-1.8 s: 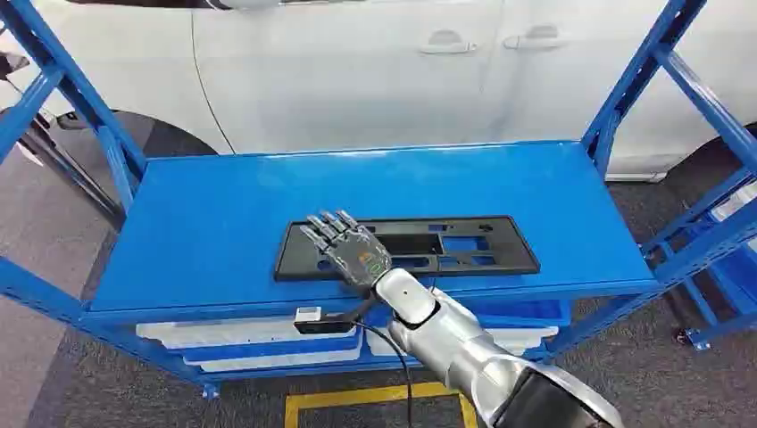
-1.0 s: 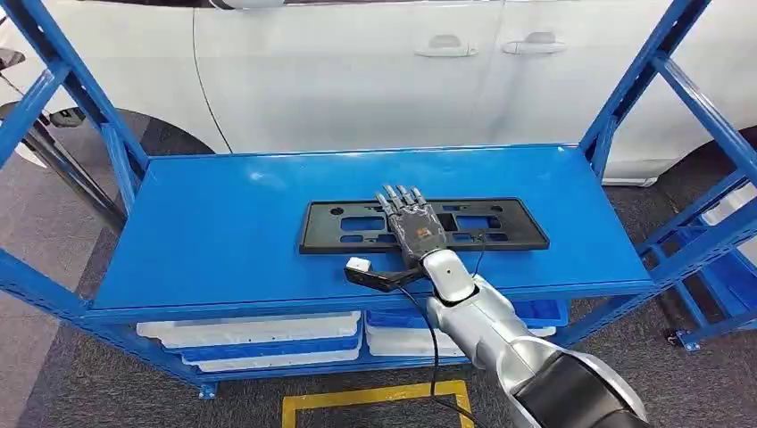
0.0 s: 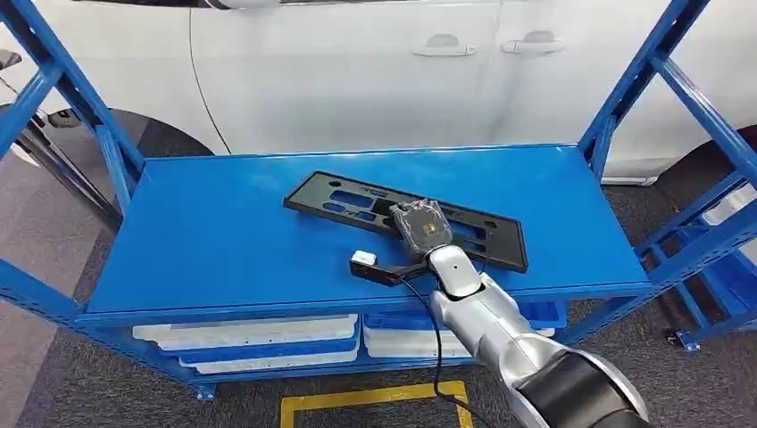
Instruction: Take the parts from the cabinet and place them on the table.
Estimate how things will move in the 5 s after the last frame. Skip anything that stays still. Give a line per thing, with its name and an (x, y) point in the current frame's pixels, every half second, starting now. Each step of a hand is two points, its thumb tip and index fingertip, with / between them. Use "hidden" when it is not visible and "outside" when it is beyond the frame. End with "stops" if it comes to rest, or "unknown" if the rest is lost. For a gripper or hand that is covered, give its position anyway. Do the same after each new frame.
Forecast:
black license plate holder: (408, 221) (461, 232) (514, 242) (553, 259) (546, 277) (546, 264) (546, 262) (546, 257) (545, 252) (568, 320) (564, 359)
right robot hand: (396, 228)/(393, 210) (437, 261)/(431, 225) (478, 293)/(469, 239) (509, 324)/(495, 257) (504, 332)/(484, 275) (503, 323)/(482, 267) (500, 318)/(465, 259) (499, 311)/(459, 255) (495, 308)/(457, 253) (515, 350)/(475, 295) (520, 370)/(486, 313)

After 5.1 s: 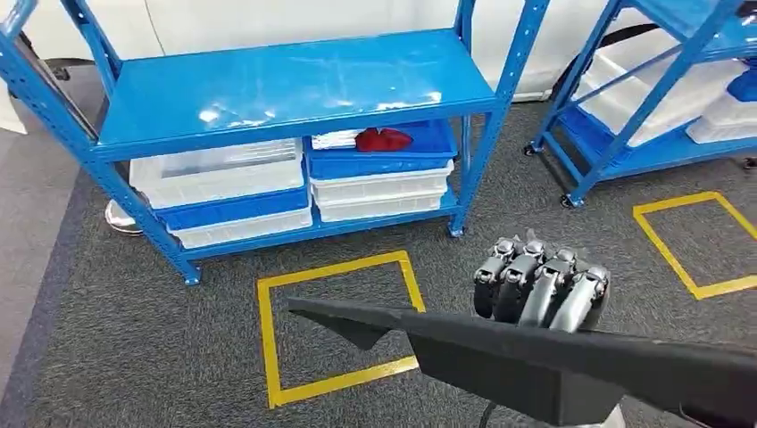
black license plate holder: (562, 364) (572, 322) (582, 281) (591, 239) (575, 233) (563, 229) (568, 230) (578, 227) (581, 219) (578, 213) (565, 217)
right robot hand: (520, 372)/(487, 314) (537, 345)/(509, 288) (554, 317)/(531, 261) (570, 290)/(554, 234) (558, 286)/(542, 232) (550, 284)/(533, 231) (553, 286)/(537, 233) (561, 284)/(546, 229) (562, 279)/(546, 222) (561, 273)/(544, 216) (547, 277)/(531, 220)

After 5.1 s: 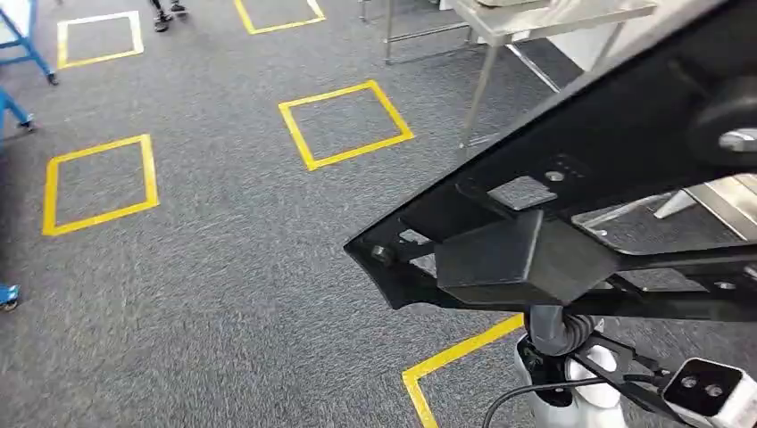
black license plate holder: (562, 219) (565, 180) (544, 192) (543, 190) (538, 191) (531, 187) (524, 182) (515, 182) (514, 182) (521, 182) (524, 185)
right robot hand: (544, 278)/(528, 221) (549, 248)/(530, 189) (531, 254)/(511, 199) (532, 253)/(510, 197) (527, 253)/(505, 198) (521, 249)/(498, 194) (515, 245)/(491, 189) (508, 245)/(483, 189) (508, 245)/(482, 189) (514, 247)/(489, 189) (517, 250)/(492, 192)

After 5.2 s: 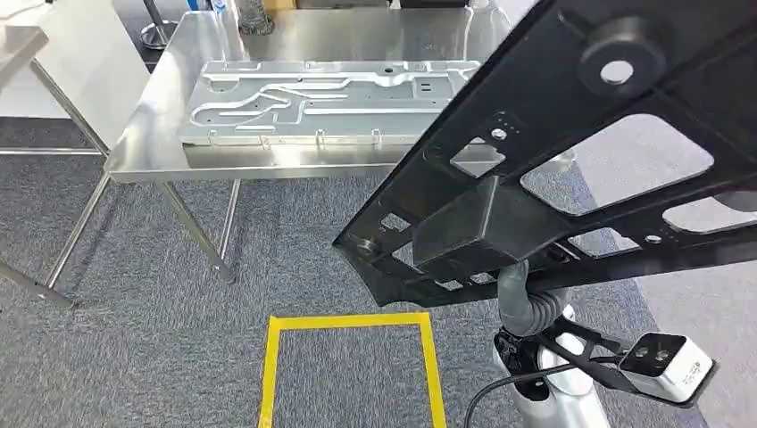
black license plate holder: (523, 187) (530, 185) (528, 187) (526, 186) (525, 181) (556, 152) (569, 109) (500, 118) (406, 176) (359, 213) (375, 216)
right robot hand: (517, 252)/(491, 194) (522, 250)/(498, 192) (520, 251)/(496, 194) (519, 250)/(494, 193) (518, 247)/(493, 189) (545, 208)/(529, 160) (563, 136)/(559, 101) (499, 127)/(503, 92) (402, 184)/(396, 159) (352, 222)/(343, 205) (366, 227)/(355, 210)

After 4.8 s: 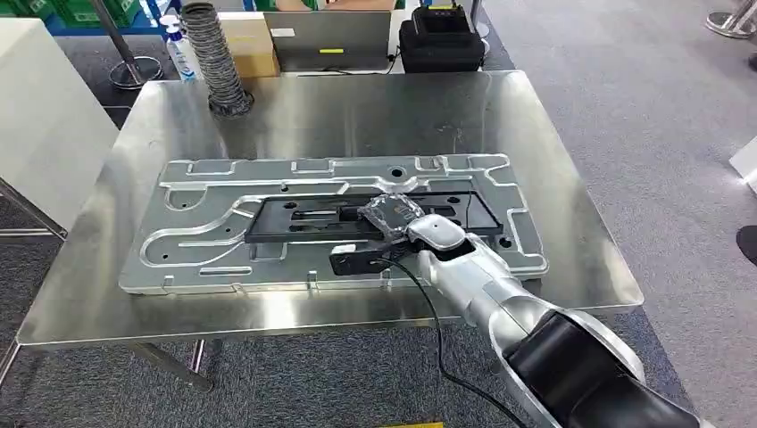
black license plate holder: (374, 216) (376, 215) (374, 207) (391, 209) (397, 211) (394, 207) (378, 185) (378, 156) (360, 130) (366, 108) (355, 84)
right robot hand: (367, 227)/(360, 213) (364, 228)/(348, 206) (360, 214)/(357, 147) (360, 199)/(370, 123) outside outside outside outside outside outside outside

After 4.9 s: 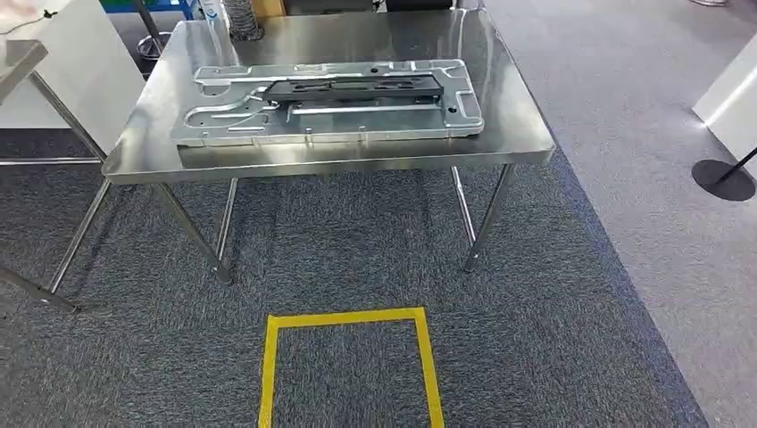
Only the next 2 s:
black license plate holder: (352, 89) (367, 66) (354, 50) (366, 38) (358, 35)

